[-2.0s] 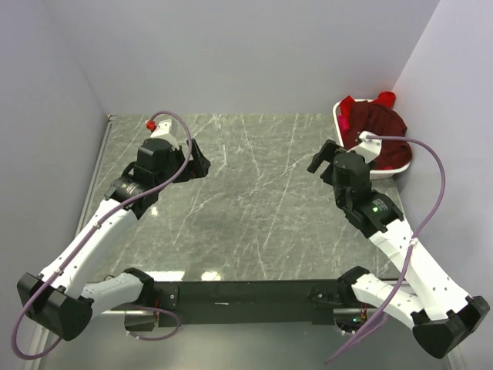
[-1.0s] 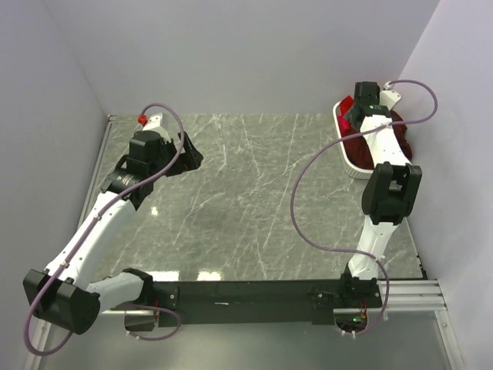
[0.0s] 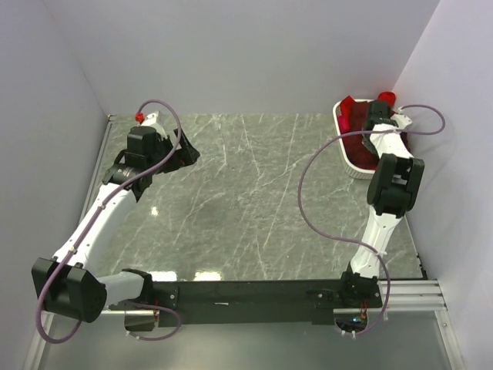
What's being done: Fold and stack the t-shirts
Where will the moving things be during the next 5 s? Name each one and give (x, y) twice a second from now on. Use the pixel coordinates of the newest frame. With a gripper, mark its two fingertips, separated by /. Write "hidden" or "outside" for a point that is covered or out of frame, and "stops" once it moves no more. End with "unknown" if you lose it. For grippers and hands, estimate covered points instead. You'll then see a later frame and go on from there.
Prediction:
maroon t-shirt: (377, 135) (375, 129) (377, 135) (379, 142) (374, 139) (340, 115) (295, 127) (250, 154) (267, 187) stops
bright red t-shirt: (367, 129) (367, 143) (366, 145) (365, 147) (365, 147) (365, 148) (362, 152) stops
robot's left gripper: (175, 161)/(198, 154) (175, 161)/(197, 153) (175, 159)/(197, 152) (175, 160)/(197, 152) (175, 162)/(197, 154) (175, 162)/(197, 154) (173, 159)/(194, 151) (191, 172)/(206, 164) (208, 193)/(221, 185) (217, 204)/(230, 195) (214, 221)/(228, 210)
robot's right gripper: (376, 151)/(377, 151) (382, 110)/(382, 110) (401, 89)/(401, 89) (377, 121)/(389, 131) (374, 132)/(375, 133) (368, 57)/(368, 57) (322, 15)/(322, 15) (296, 28)/(296, 28) (341, 142)/(363, 152) (330, 162)/(348, 170) (324, 162)/(343, 169)

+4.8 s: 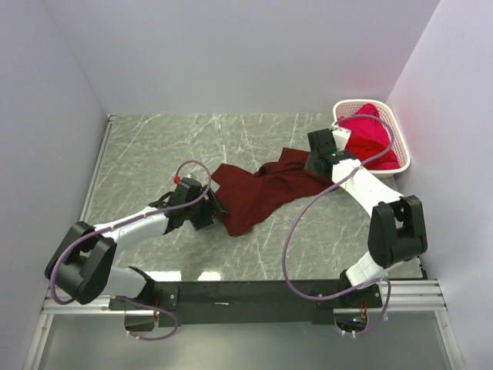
maroon t-shirt: (267, 187) (267, 187) (267, 187) (267, 187) (267, 187) (264, 186) (260, 185) (260, 185) (260, 185) (259, 178) (258, 142)
bright red t-shirt: (362, 153) (363, 153) (366, 144) (368, 141) (370, 146) stops
robot's left gripper: (213, 221)/(227, 210) (219, 213)/(225, 208) (212, 179)/(212, 179) (207, 174)/(215, 168) (212, 215)/(224, 204) (218, 211)/(221, 208) (216, 192)/(216, 192) (214, 190)/(214, 190) (213, 191)/(213, 191) (210, 185)/(210, 185) (171, 119)/(171, 119)
robot's right gripper: (315, 167)/(333, 173) (344, 161)/(361, 169) (362, 143)/(362, 143) (385, 117)/(398, 129) (333, 138)/(351, 146) (308, 175)/(325, 179) (303, 194)/(313, 196) (302, 194)/(311, 196) (301, 191)/(307, 192) (307, 194)/(307, 194) (355, 108)/(355, 108)

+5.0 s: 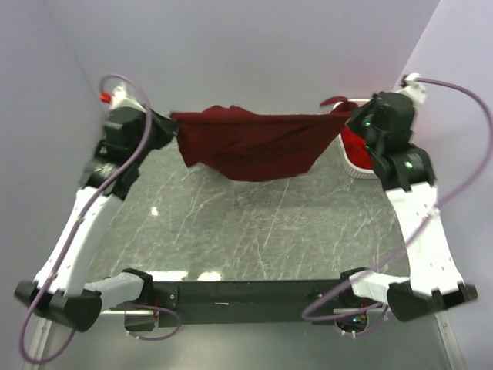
maroon t-shirt: (258, 142) (250, 141) (241, 134) (235, 110) (232, 167) (231, 193) (231, 192) (232, 192) (234, 190) stops
robot's left gripper: (175, 123)/(175, 123) (142, 99)/(142, 99) (163, 81)/(163, 81) (152, 99)/(152, 99) (170, 209)/(177, 197) (152, 177)/(156, 170) (159, 146)/(166, 139) (158, 149)/(169, 143) (170, 138)/(170, 138) (172, 123)/(181, 114) (174, 131)/(176, 129)
robot's right gripper: (353, 110)/(353, 110) (361, 102)/(361, 102) (319, 74)/(319, 74) (326, 103)/(326, 103) (302, 213)/(312, 219) (297, 171)/(309, 176) (286, 137)/(298, 140) (291, 147)/(303, 147) (295, 147)/(296, 147) (304, 125)/(315, 127) (289, 158)/(299, 160)

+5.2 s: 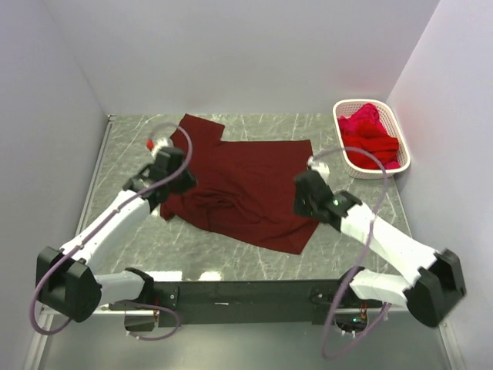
maroon t-shirt: (236, 187) (236, 187) (236, 187) (236, 187) (236, 187) (236, 187) (236, 187) (232, 175) (224, 166) (239, 154) (216, 109)
robot's left gripper: (192, 183)/(196, 180) (205, 215)/(211, 213) (206, 215)/(212, 213) (205, 215)/(212, 213) (202, 211)/(209, 210) (205, 211)/(210, 210) (204, 210)/(204, 210) (182, 194)/(182, 194) (138, 161)/(138, 161) (131, 73)/(131, 73) (118, 12)/(118, 12)
robot's right gripper: (293, 207)/(302, 208) (285, 236)/(292, 236) (288, 241)/(297, 240) (295, 239)/(295, 239) (301, 238)/(301, 238) (302, 238)/(302, 238) (302, 238)/(302, 238) (312, 221)/(312, 221) (342, 147)/(342, 147) (343, 54)/(343, 54) (310, 29)/(310, 29)

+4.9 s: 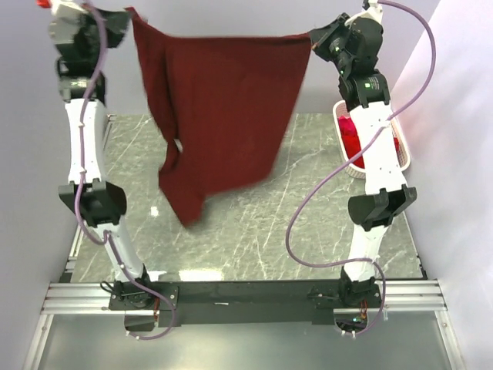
maroon t-shirt: (216, 112) (212, 93) (223, 148) (228, 169) stops
robot's left gripper: (125, 12)/(125, 12) (125, 67)/(125, 67) (170, 199)/(170, 199) (181, 219)/(183, 217) (154, 208)/(163, 195) (151, 227)/(159, 215) (154, 219)/(154, 219) (149, 224)/(149, 224) (144, 190)/(149, 184) (160, 186)/(168, 181) (167, 195)/(167, 195)
robot's right gripper: (311, 30)/(311, 30) (311, 94)/(311, 94) (305, 205)/(305, 205) (317, 209)/(317, 209) (318, 207)/(320, 210) (293, 192)/(299, 194) (279, 198)/(285, 200) (255, 208)/(262, 207) (191, 224)/(198, 220) (176, 230)/(183, 224) (186, 231)/(186, 231)

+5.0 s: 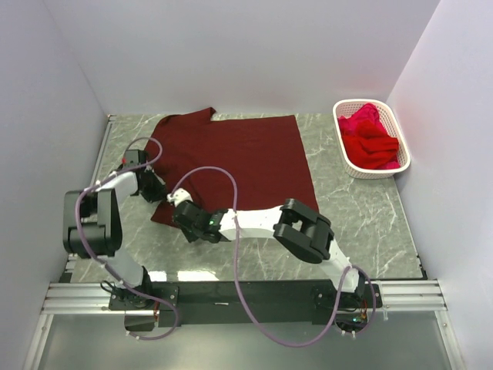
robot's left gripper: (166, 196)/(166, 196) (158, 220)/(158, 220) (155, 233)/(158, 226) (155, 228)/(161, 217) (153, 214)/(160, 204) (152, 219)/(158, 211) (148, 227)/(154, 215) (146, 225)/(153, 214) (151, 239)/(158, 226) (156, 230)/(156, 229) (153, 226)/(153, 226)
robot's right gripper: (188, 232)/(188, 232) (194, 233)/(196, 232) (197, 230)/(200, 228) (199, 226)/(206, 222) (199, 226)/(205, 223) (206, 229)/(207, 228) (215, 229)/(215, 229) (215, 230)/(218, 229) (259, 202)/(265, 202) (301, 211)/(310, 215) (313, 213)/(322, 220)

